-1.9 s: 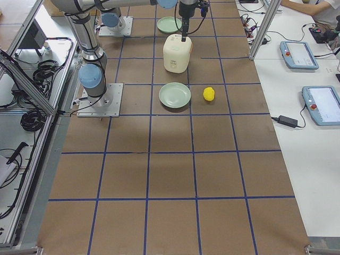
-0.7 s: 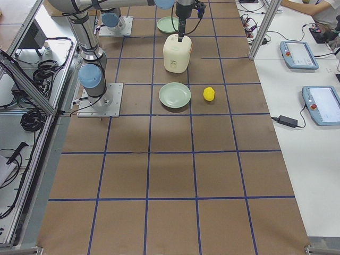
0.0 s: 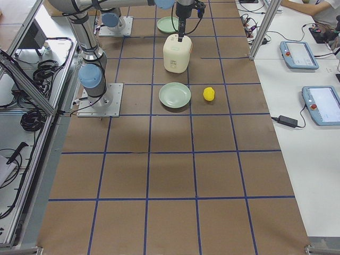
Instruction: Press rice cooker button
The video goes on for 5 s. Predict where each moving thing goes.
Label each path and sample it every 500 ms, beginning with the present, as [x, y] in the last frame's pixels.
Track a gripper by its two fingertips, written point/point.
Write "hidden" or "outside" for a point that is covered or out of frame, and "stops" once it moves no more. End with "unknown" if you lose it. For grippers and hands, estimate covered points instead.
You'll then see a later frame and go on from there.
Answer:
black robot gripper: [180, 41]/[181, 40] [180, 37]/[181, 36] [180, 37]/[180, 36] [179, 40]/[179, 39] [177, 42]/[178, 41] [175, 45]/[176, 44] [174, 46]/[175, 45] [175, 47]/[175, 46] stops

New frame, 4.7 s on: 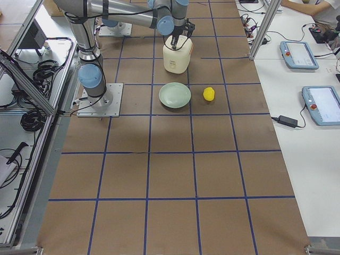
cream rice cooker with hinged lid: [177, 54] [178, 54] [178, 54] [178, 54] [178, 54] [178, 54] [178, 52] [179, 49] [179, 45] stops
black robot gripper: [174, 49]/[174, 48] [174, 49]/[174, 48] [174, 49]/[175, 48] [174, 49]/[175, 48] [174, 49]/[175, 48] [177, 45]/[177, 43] [181, 40]/[181, 39] [185, 38]/[186, 37] [188, 39]/[188, 38] [187, 41]/[188, 40] [187, 42]/[187, 41]

